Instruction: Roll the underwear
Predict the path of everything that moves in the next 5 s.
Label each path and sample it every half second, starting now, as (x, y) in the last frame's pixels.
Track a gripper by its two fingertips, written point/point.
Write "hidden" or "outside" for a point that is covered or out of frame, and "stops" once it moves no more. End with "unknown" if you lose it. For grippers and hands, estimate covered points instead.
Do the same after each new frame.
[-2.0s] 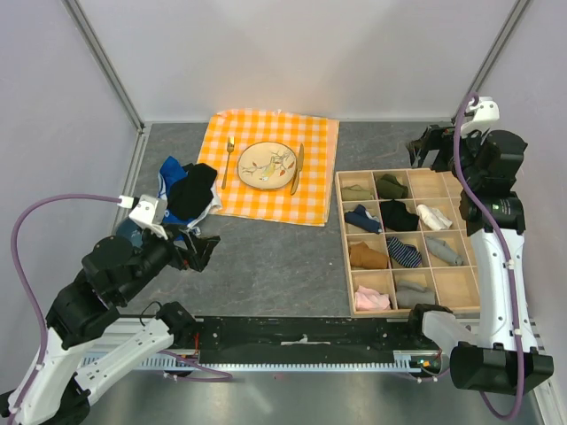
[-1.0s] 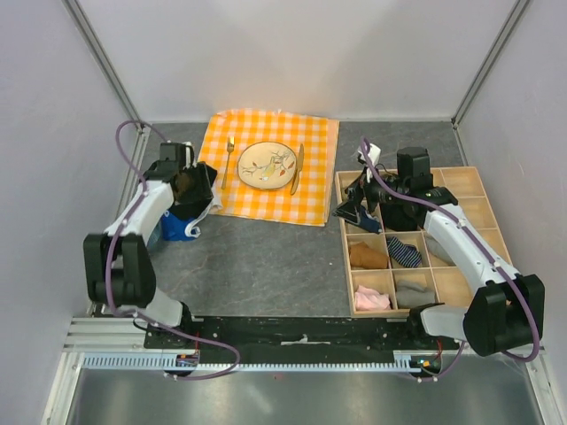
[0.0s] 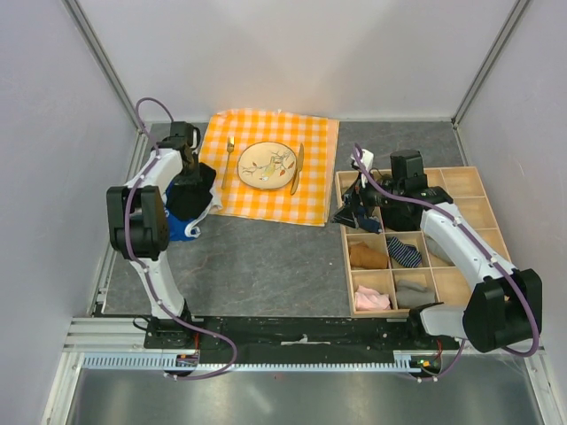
black underwear: (191, 191) (206, 183) (276, 226) (274, 278) (274, 279) (274, 279) (272, 276) (263, 264) (264, 261) (274, 258) (291, 252)
robot's left gripper: (190, 187)/(190, 187) (196, 157)/(196, 157) (267, 218)/(267, 218) (245, 218)/(258, 221) (210, 210)/(229, 217) (206, 209)/(226, 216) (206, 209)/(226, 216) (193, 207)/(214, 212) (197, 207)/(218, 213) (209, 211)/(229, 219) (237, 228)/(253, 236)
robot's right gripper: (331, 218)/(341, 197) (331, 220)/(341, 200) (332, 223)/(340, 201) (324, 264)/(320, 235) (298, 307)/(278, 283) (287, 302)/(282, 296) (277, 290)/(277, 290) (259, 232)/(261, 206) (282, 259)/(282, 233) (293, 240)/(293, 240) (307, 235)/(314, 214)

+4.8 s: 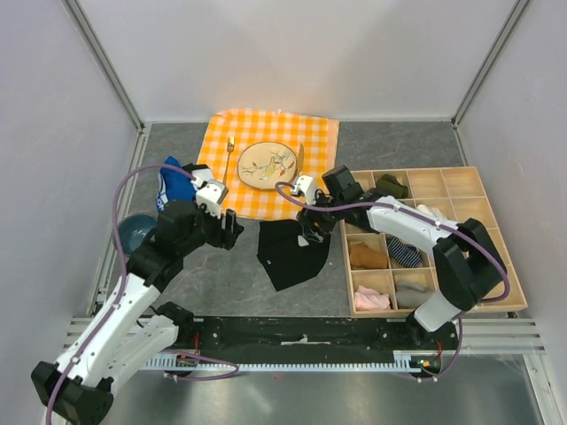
black underwear: (291, 252) (291, 252) (291, 252) (291, 252) (283, 283) (280, 292) (280, 292) (280, 291) (281, 290) stops
robot's left gripper: (224, 218)/(243, 227) (241, 230)/(254, 236) (219, 216)/(236, 222) (216, 216)/(234, 222) (214, 215)/(232, 221) (217, 218)/(235, 224) (219, 219)/(237, 226) (233, 224)/(249, 233) (250, 236)/(260, 249) (256, 234)/(265, 246) (263, 234)/(269, 242)
robot's right gripper: (304, 235)/(312, 218) (302, 284)/(294, 264) (295, 295)/(288, 281) (283, 283)/(283, 283) (257, 323)/(255, 320) (288, 252)/(288, 242) (292, 252)/(293, 247) (290, 245)/(290, 245) (289, 238)/(289, 238) (296, 236)/(296, 236) (299, 234)/(299, 234)

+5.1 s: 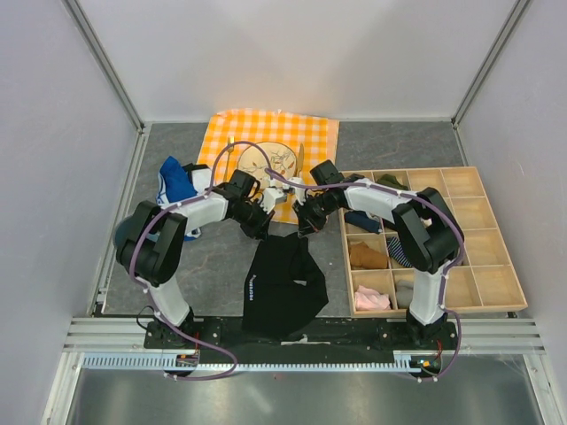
black underwear: (283, 286) (282, 280) (272, 230) (280, 271) (277, 264) (268, 263) (268, 263) (274, 265) (284, 268) stops
robot's left gripper: (267, 239)/(267, 239) (263, 230)/(263, 230) (254, 223)/(254, 223) (252, 245)/(252, 245) (236, 222)/(236, 222) (221, 201)/(233, 201) (210, 211)/(227, 216) (210, 211)/(227, 216) (226, 221)/(241, 226) (236, 233)/(248, 235) (235, 237)/(247, 239)
robot's right gripper: (299, 235)/(299, 235) (297, 231)/(297, 231) (283, 227)/(283, 227) (300, 225)/(300, 225) (279, 220)/(281, 213) (302, 272)/(293, 253) (297, 307)/(288, 298) (294, 302)/(294, 302) (318, 306)/(316, 303) (314, 262)/(312, 251) (314, 248)/(315, 241)

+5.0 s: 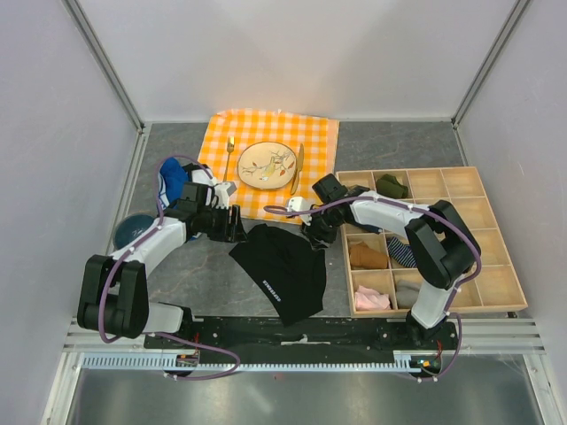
black underwear: (285, 270) (293, 265) (295, 265) (295, 265) (295, 265) (295, 265) (295, 265) (292, 263) (279, 251) (263, 235) (253, 222)
robot's left gripper: (235, 237)/(247, 239) (234, 237)/(246, 239) (236, 241)/(248, 243) (240, 245)/(249, 246) (241, 246)/(246, 247) (239, 247)/(245, 247) (242, 247)/(244, 247) (243, 242)/(243, 242) (241, 223)/(241, 223) (235, 209)/(235, 209) (231, 208)/(231, 208)
robot's right gripper: (314, 248)/(315, 241) (323, 240)/(323, 240) (320, 239)/(322, 233) (313, 244)/(313, 232) (270, 229)/(266, 219) (271, 227)/(268, 218) (270, 224)/(269, 222) (267, 220)/(267, 220) (264, 202)/(264, 202) (267, 191)/(267, 191) (265, 193)/(265, 193)

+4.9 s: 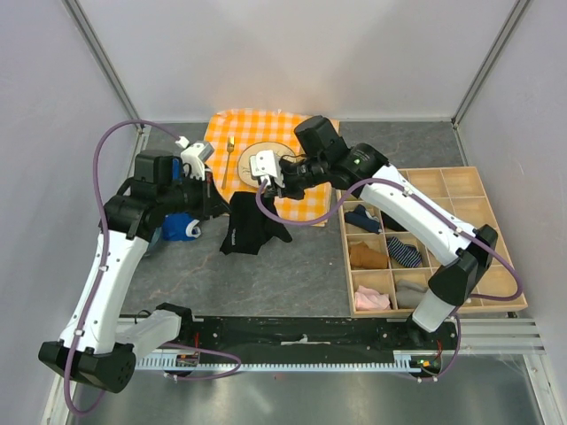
black underwear: (252, 223) (255, 217) (255, 198) (253, 211) (265, 250) (280, 261) (267, 255) (257, 249) stops
robot's left gripper: (231, 208)/(231, 208) (231, 202)/(231, 202) (229, 166)/(229, 166) (240, 222)/(240, 222) (256, 243)/(256, 243) (257, 239)/(257, 239) (239, 227)/(239, 227) (220, 220)/(220, 220) (201, 205)/(212, 203) (198, 208)/(212, 208) (198, 209)/(212, 208)
robot's right gripper: (264, 193)/(264, 193) (268, 190)/(268, 190) (270, 152)/(270, 152) (285, 213)/(285, 213) (293, 237)/(293, 237) (301, 217)/(301, 217) (266, 213)/(266, 213) (251, 202)/(251, 198) (279, 246)/(275, 236) (278, 284)/(272, 275) (273, 280)/(272, 279)

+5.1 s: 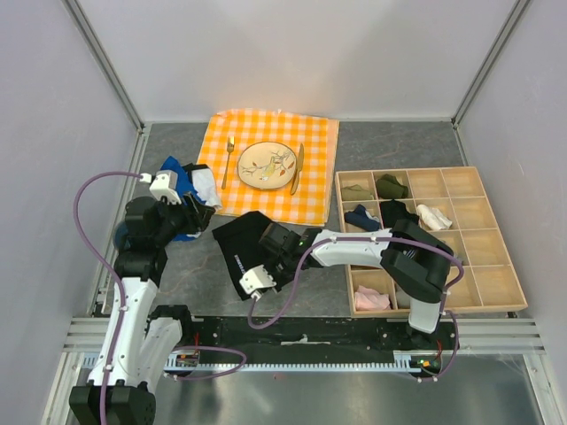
black underwear: (255, 251) (269, 266) (275, 272) (275, 272) (275, 272) (274, 269) stops
robot's left gripper: (199, 209)/(213, 208) (226, 220)/(239, 223) (254, 241)/(268, 246) (253, 243)/(264, 248) (257, 244)/(257, 244) (246, 231)/(246, 231) (233, 217)/(241, 219) (211, 213)/(235, 221) (218, 221)/(241, 229) (223, 234)/(240, 235) (222, 240)/(237, 238)
robot's right gripper: (274, 280)/(274, 280) (306, 293)/(305, 293) (308, 272)/(305, 265) (307, 275)/(304, 267) (307, 276)/(304, 268) (307, 276)/(304, 268) (309, 280)/(305, 271) (304, 305)/(296, 297) (299, 303)/(292, 294) (286, 251)/(282, 237) (252, 230)/(252, 221)

